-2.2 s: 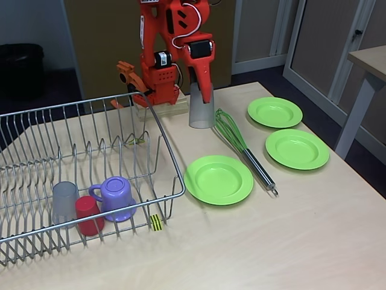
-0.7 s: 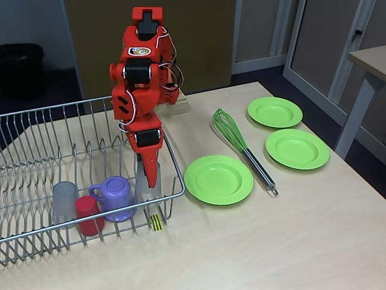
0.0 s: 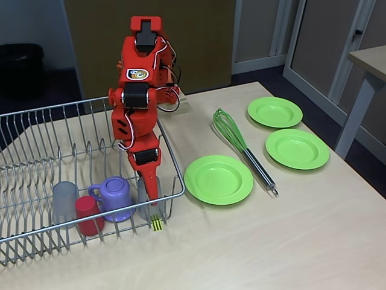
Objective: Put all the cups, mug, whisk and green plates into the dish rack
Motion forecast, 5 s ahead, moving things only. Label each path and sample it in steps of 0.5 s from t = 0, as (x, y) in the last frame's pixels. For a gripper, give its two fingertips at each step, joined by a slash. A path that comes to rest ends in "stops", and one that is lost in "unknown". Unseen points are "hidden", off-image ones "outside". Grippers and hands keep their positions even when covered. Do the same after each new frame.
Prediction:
gripper: (143, 184)/(151, 204) (142, 176)/(152, 201) (157, 129)/(167, 148) (237, 120)/(236, 130) (278, 139)/(270, 152) (282, 160)/(271, 172) (280, 172)/(271, 181) (277, 168)/(267, 178) (269, 156)/(258, 165) (262, 154)/(251, 163) (261, 156)/(253, 162)

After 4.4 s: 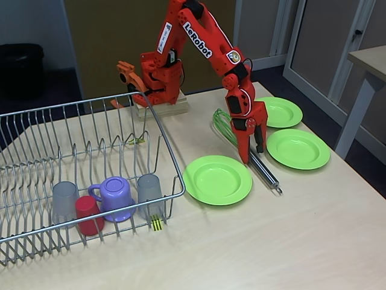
green whisk with steel handle: (244, 148) (245, 149) (243, 148) (241, 134) (226, 118) (155, 97) (77, 101) (57, 133) (66, 166) (70, 176) (72, 184)
gripper: (263, 153)/(253, 162) (261, 155)/(252, 162) (257, 160)/(254, 163) (253, 144)/(251, 146) (271, 125)/(271, 126) (190, 114)/(191, 115) (95, 111)/(95, 112) (88, 147)/(88, 150) (94, 169)/(95, 172) (98, 174)/(99, 180) (102, 171)/(106, 182)

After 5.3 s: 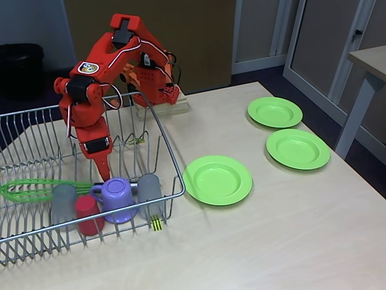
green whisk with steel handle: (72, 188) (72, 204) stops
green plate: (218, 180) (218, 180) (218, 180) (218, 180) (218, 180) (218, 180) (217, 181) (217, 183) (218, 188) (227, 176) (239, 157)
translucent grey cup: (65, 208) (66, 218) stops
gripper: (105, 170)/(109, 181) (115, 158)/(119, 167) (163, 128)/(166, 133) (225, 144)/(225, 146) (242, 151)/(240, 162) (244, 157)/(238, 169) (236, 166)/(228, 176) (229, 172)/(224, 177) (223, 174)/(222, 176) (238, 154)/(238, 154) (252, 130)/(252, 130)

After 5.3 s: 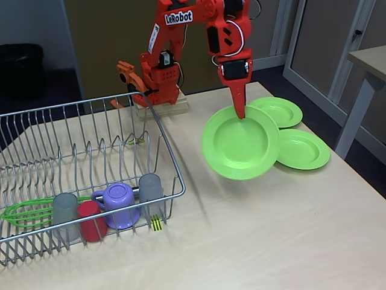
green plate: (241, 142) (214, 122) (158, 115) (109, 123) (79, 130) (73, 144) (68, 155) stops
gripper: (247, 115)/(247, 115) (219, 96)/(219, 96) (173, 80)/(173, 80) (116, 97)/(116, 97) (87, 107)/(87, 107) (73, 123)/(73, 123) (73, 134)/(67, 137) (92, 122)/(83, 126) (194, 122)/(193, 125) (249, 132)/(248, 136) (287, 144)/(276, 157)

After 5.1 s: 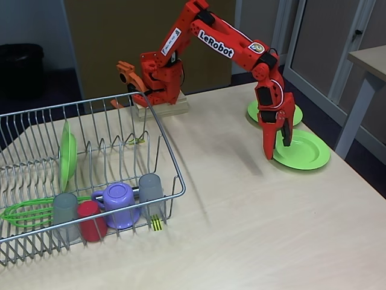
green plate: (298, 149) (298, 149) (298, 149) (292, 147) (281, 140) (267, 134) (259, 132) (250, 135) (249, 129) (209, 116) (170, 104)
gripper: (292, 145)/(278, 158) (297, 149)/(282, 162) (290, 153)/(276, 164) (271, 157)/(269, 158) (264, 147)/(262, 148) (256, 137)/(255, 138) (253, 128)/(253, 128) (253, 120)/(253, 120) (253, 114)/(253, 114) (253, 107)/(253, 107) (200, 71)/(200, 71)

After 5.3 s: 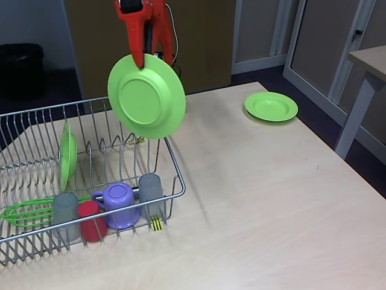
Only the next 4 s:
green plate: (147, 96) (93, 125) (90, 135) (92, 143) (89, 147) (86, 151) (91, 153) stops
gripper: (145, 70)/(145, 70) (92, 102)/(92, 102) (88, 113)/(88, 113) (93, 119)/(93, 119) (94, 124)/(94, 124) (96, 127)/(89, 127) (119, 111)/(112, 111) (217, 106)/(215, 107) (271, 105)/(265, 115)

